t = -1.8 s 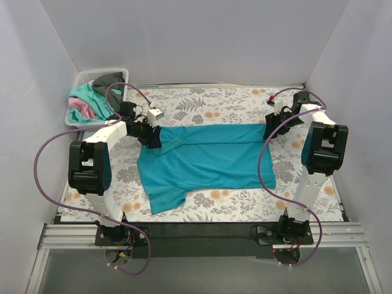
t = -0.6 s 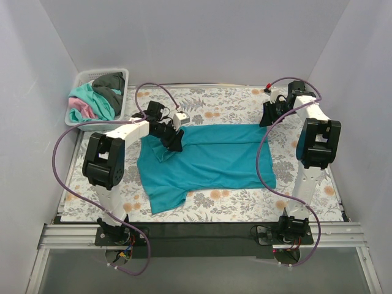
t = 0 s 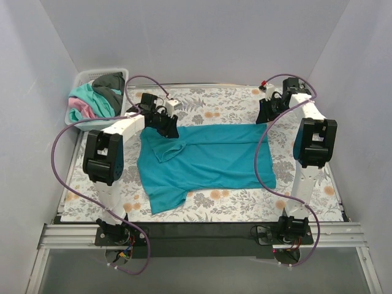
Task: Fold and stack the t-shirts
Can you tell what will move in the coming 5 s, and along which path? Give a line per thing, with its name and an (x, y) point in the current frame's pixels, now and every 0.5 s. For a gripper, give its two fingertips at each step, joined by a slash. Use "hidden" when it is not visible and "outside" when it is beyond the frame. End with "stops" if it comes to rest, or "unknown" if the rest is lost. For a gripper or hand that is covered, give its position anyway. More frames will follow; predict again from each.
teal t-shirt: (203, 162) (203, 162) (203, 160) (203, 147) (203, 136) stops
robot's left gripper: (177, 135)/(179, 137) (185, 150)/(188, 153) (159, 130)/(164, 131) (154, 129)/(160, 130) (157, 110)/(166, 111) (154, 129)/(161, 135) (155, 160)/(160, 167) (154, 162)/(160, 169) (154, 162)/(160, 169) (154, 161)/(160, 168) (153, 165)/(158, 172)
robot's right gripper: (256, 123)/(259, 122) (255, 126)/(257, 125) (253, 125)/(256, 125) (256, 123)/(258, 122) (253, 110)/(261, 107) (255, 132)/(260, 128) (251, 159)/(255, 154) (257, 164)/(261, 158) (256, 156)/(259, 152) (256, 165)/(259, 160) (258, 165)/(260, 162)

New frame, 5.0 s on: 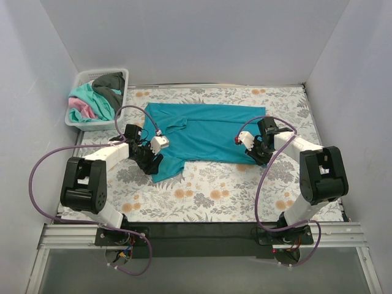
robot's left gripper: (153, 165)/(158, 173) (155, 170)/(156, 173) (153, 176)/(153, 177) (152, 157)/(153, 158) (153, 136)/(154, 137) (155, 126)/(156, 127) (157, 119)/(158, 120) (155, 121)/(161, 125) (169, 128)/(177, 134) (178, 128)/(179, 129) (182, 113)/(187, 117)
robot's right gripper: (258, 164)/(260, 162) (259, 163)/(260, 162) (262, 163)/(262, 162) (264, 156)/(264, 155) (261, 142)/(261, 141) (257, 134)/(257, 134) (259, 131)/(259, 130) (256, 134)/(260, 128) (255, 130)/(259, 125) stops

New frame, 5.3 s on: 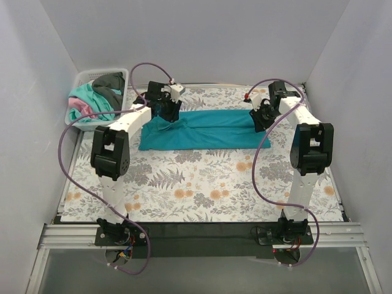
teal t-shirt: (205, 130) (205, 130) (205, 128) (205, 126) (204, 125) (204, 125) (204, 125) (204, 125) (204, 126) (205, 135) (205, 151)
robot's left gripper: (174, 115)/(179, 118) (165, 129)/(169, 131) (167, 126)/(171, 127) (170, 114)/(174, 115) (162, 129)/(167, 131) (162, 116)/(168, 118) (171, 119)/(176, 121) (185, 112)/(191, 116) (171, 109)/(176, 110) (157, 130)/(162, 130) (161, 124)/(167, 124)
robot's right gripper: (256, 132)/(258, 129) (254, 136)/(255, 134) (253, 138)/(255, 136) (254, 138)/(256, 136) (255, 138)/(257, 136) (255, 138)/(257, 136) (255, 138)/(257, 136) (255, 139)/(257, 137) (252, 131)/(253, 129) (242, 155)/(243, 154) (235, 159)/(236, 158)

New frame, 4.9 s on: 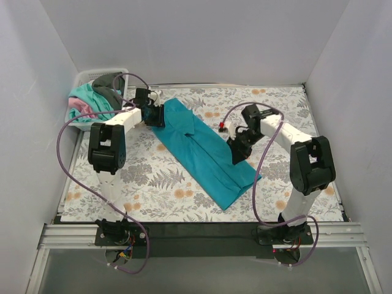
teal t-shirt: (206, 153) (200, 142) (198, 147) (196, 148) (194, 139) stops
robot's left gripper: (160, 125)/(165, 126) (173, 103)/(181, 104) (171, 109)/(179, 111) (185, 121)/(192, 122) (184, 107)/(193, 108) (152, 115)/(160, 124) (160, 162)/(165, 172) (167, 174)/(170, 186) (170, 178)/(171, 188) (173, 179)/(173, 182) (172, 184)/(172, 186)
robot's right gripper: (232, 165)/(233, 163) (232, 165)/(233, 163) (215, 183)/(215, 182) (214, 177)/(215, 174) (229, 146)/(231, 143) (210, 173)/(211, 167) (213, 182)/(214, 179) (217, 183)/(217, 172) (215, 189)/(214, 179) (211, 183)/(211, 182) (217, 185)/(217, 184)

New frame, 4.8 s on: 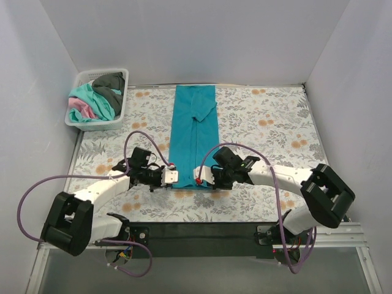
teal t-shirt: (194, 138) (194, 132) (195, 127) (195, 122) (196, 119) (196, 118) (197, 121) (198, 124) (201, 134) (204, 142) (204, 142)
robot's left gripper: (172, 184)/(172, 186) (175, 162)/(175, 164) (177, 138)/(177, 140) (176, 123)/(177, 124) (177, 120)/(178, 122) (176, 117)/(179, 122) (170, 110)/(175, 115) (181, 137)/(184, 140) (177, 164)/(180, 167) (171, 166)/(174, 177) (176, 168)/(177, 179)
robot's right gripper: (216, 186)/(216, 185) (217, 171)/(217, 170) (216, 146)/(216, 145) (214, 127)/(214, 126) (216, 125)/(216, 124) (215, 124)/(217, 118) (215, 114)/(218, 109) (212, 140)/(213, 137) (217, 163)/(218, 161) (226, 175)/(229, 164) (224, 181)/(225, 172)

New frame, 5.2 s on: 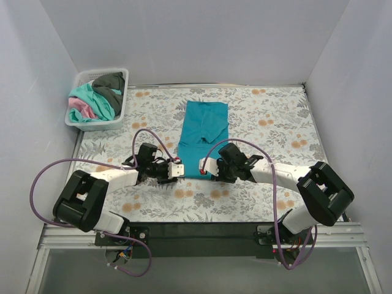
teal t-shirt: (204, 142) (204, 143) (203, 145) (202, 147) (199, 152) (196, 156) (194, 156) (195, 150) stops
robot's left gripper: (178, 171)/(178, 180) (178, 174)/(178, 177) (178, 174)/(178, 176) (176, 175)/(176, 178) (171, 179)/(171, 181) (171, 163)/(172, 165) (172, 136)/(172, 137) (173, 131)/(174, 132) (167, 121)/(171, 124) (177, 144)/(180, 143) (175, 164)/(179, 160)
robot's right gripper: (223, 178)/(223, 172) (224, 181)/(225, 173) (223, 178)/(223, 177) (226, 185)/(226, 184) (227, 188)/(227, 186) (223, 169)/(223, 167) (218, 137)/(218, 137) (216, 133)/(216, 131) (217, 120)/(220, 112) (208, 148)/(211, 145) (208, 162)/(212, 161)

